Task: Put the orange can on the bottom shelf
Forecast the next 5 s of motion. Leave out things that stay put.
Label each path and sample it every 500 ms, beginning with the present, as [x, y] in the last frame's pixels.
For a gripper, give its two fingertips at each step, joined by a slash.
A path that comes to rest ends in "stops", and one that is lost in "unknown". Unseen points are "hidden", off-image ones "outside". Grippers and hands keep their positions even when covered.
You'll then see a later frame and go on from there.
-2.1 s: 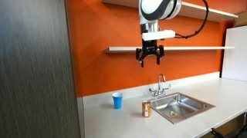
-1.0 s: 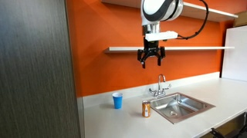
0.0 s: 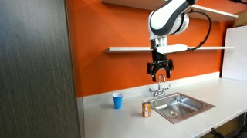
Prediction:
gripper: [167, 78]/[155, 81] [166, 88]/[154, 91] [164, 97]/[152, 100] [164, 105]/[153, 109] [161, 109]/[150, 113] [157, 109]/[146, 112] [156, 108]/[145, 110] [154, 106]/[143, 109] [153, 106]/[142, 108] [151, 106]/[143, 108] [150, 106]/[142, 107]

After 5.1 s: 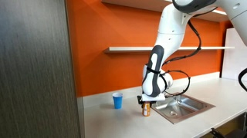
orange can: [146, 108] [147, 106] [147, 103] [148, 95] [149, 86] [149, 74] [148, 60] [145, 45] [140, 36] [135, 32] [132, 33]
gripper: [150, 106]/[142, 107] [150, 106]/[143, 107] [151, 100]/[143, 102] [151, 93]/[144, 95] [153, 83]/[145, 85] [152, 73]/[143, 74] [152, 58]/[143, 59] [149, 43]/[140, 44] [145, 32]/[136, 33] [139, 30]/[131, 31] [136, 31]/[128, 32]

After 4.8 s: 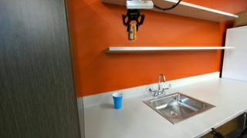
orange can: [132, 32] [131, 35] [130, 38] [129, 40] stops
gripper: [136, 31]/[128, 31] [135, 33]/[128, 34] [133, 37]/[126, 37] [132, 39]/[126, 39] [134, 39]/[127, 40] [134, 39]/[127, 40] [136, 38]/[126, 39] [136, 38]/[126, 39] [137, 35]/[126, 36] [138, 34]/[127, 35] [144, 34]/[131, 35]

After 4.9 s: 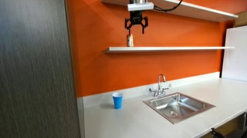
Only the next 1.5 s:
gripper: [143, 33]/[130, 35] [150, 37]/[137, 39] [157, 46]/[144, 49] [162, 56]/[149, 59]

